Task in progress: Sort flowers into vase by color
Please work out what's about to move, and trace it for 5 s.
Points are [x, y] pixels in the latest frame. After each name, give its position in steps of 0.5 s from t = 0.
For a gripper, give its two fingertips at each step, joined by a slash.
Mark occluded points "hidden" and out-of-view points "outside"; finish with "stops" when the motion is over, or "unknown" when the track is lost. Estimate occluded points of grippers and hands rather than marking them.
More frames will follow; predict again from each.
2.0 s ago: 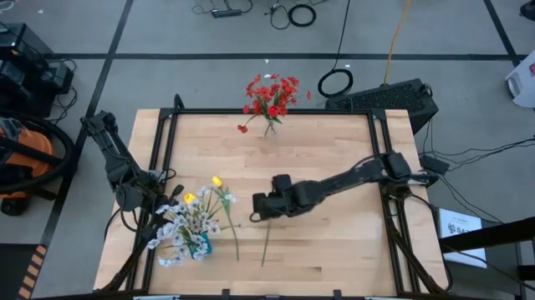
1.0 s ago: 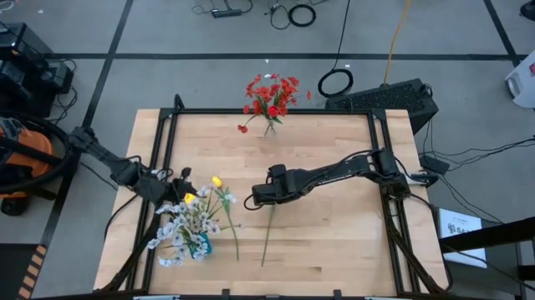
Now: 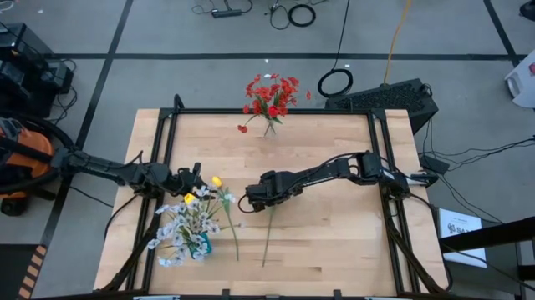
red tulip: [271, 213] [291, 188] [310, 163] [300, 138] [290, 122] [280, 113] [273, 108] [269, 109] [267, 112] [275, 111] [282, 110]
glass vase with red flowers: [271, 103] [271, 103] [271, 103] [271, 103] [271, 103] [270, 102] [269, 102] [269, 102] [268, 98] [275, 96] [281, 95]
robot's left gripper: [217, 192]/[215, 198] [217, 192]/[215, 198] [217, 192]/[215, 198] [218, 183]/[217, 188] stops
robot's right gripper: [275, 198]/[279, 197] [294, 178]/[294, 178] [308, 156]/[308, 156] [298, 132]/[298, 132] [292, 118]/[292, 118] [278, 101]/[278, 101] [271, 102]/[271, 102] [266, 105]/[266, 105] [264, 110]/[265, 108] [268, 111]/[272, 105] [270, 112]/[274, 105]

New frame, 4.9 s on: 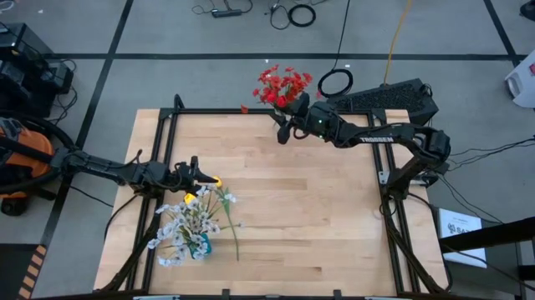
robot's left gripper: [218, 182]/[217, 187] [218, 182]/[217, 187] [218, 182]/[217, 187] [218, 182]/[217, 187] [218, 177]/[218, 182] [216, 168]/[218, 173] [215, 171]/[217, 174] [211, 173]/[214, 174] [211, 187]/[215, 186] [218, 191]/[222, 189] [216, 188]/[221, 186]
robot's right gripper: [269, 113]/[273, 106] [283, 116]/[287, 109] [287, 119]/[291, 112] [299, 130]/[304, 126] [306, 159]/[310, 156] [300, 178]/[301, 178] [296, 190]/[296, 190] [314, 190]/[314, 190] [318, 187]/[318, 187] stops

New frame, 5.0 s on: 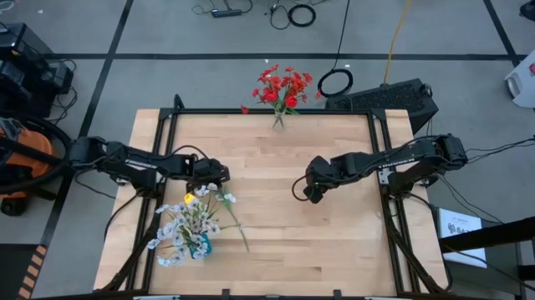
yellow tulip: [227, 206] [222, 199] [219, 179] [210, 160] [195, 158] [176, 171] [163, 180] [150, 189] [159, 195] [165, 204] [170, 210]
robot's left gripper: [216, 188]/[221, 186] [213, 182]/[213, 182] [215, 160]/[216, 160] [215, 142]/[215, 143] [196, 139]/[196, 139] [177, 159]/[177, 159] [150, 177]/[150, 178] [152, 186]/[152, 186] [157, 188]/[156, 189] [168, 200]/[167, 200] [167, 204]/[166, 205]
robot's right gripper: [318, 183]/[318, 183] [314, 183]/[314, 183] [313, 180]/[313, 180] [312, 180]/[312, 180] [309, 183]/[309, 183] [303, 186]/[303, 186] [296, 193]/[296, 193] [289, 195]/[289, 195] stops

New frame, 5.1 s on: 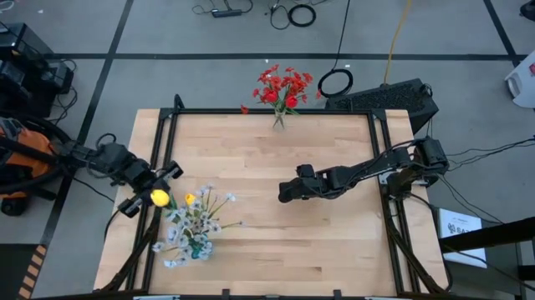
yellow tulip: [171, 211] [180, 224] [183, 232] [184, 238] [182, 239] [180, 241] [180, 241] [180, 241] [181, 241] stops
teal vase with white and yellow flowers: [192, 229] [194, 231] [183, 241] [173, 250] stops
robot's left gripper: [171, 207]/[171, 208] [178, 221]/[177, 221] [187, 231]/[186, 232] [192, 228]/[190, 229] [187, 229]/[186, 230] [183, 231]/[181, 232] [183, 231]/[181, 232] [183, 231]/[182, 232] [188, 228]/[181, 232] [188, 223]/[180, 229] [201, 191]/[199, 196]

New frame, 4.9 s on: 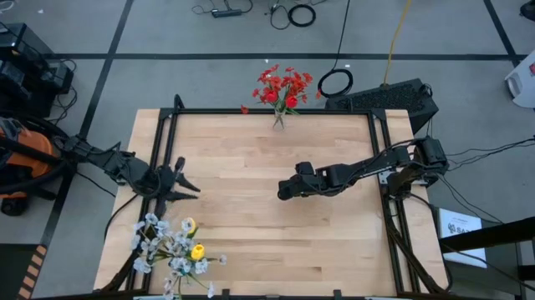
robot's left gripper: [200, 193]/[198, 199] [212, 183]/[212, 183] [211, 171]/[211, 171] stops
robot's right gripper: [289, 189]/[289, 189] [289, 185]/[289, 185] [289, 186]/[289, 186] [290, 185]/[290, 185] [290, 188]/[290, 188] [291, 192]/[291, 192] [318, 184]/[318, 184] [333, 185]/[333, 185] stops

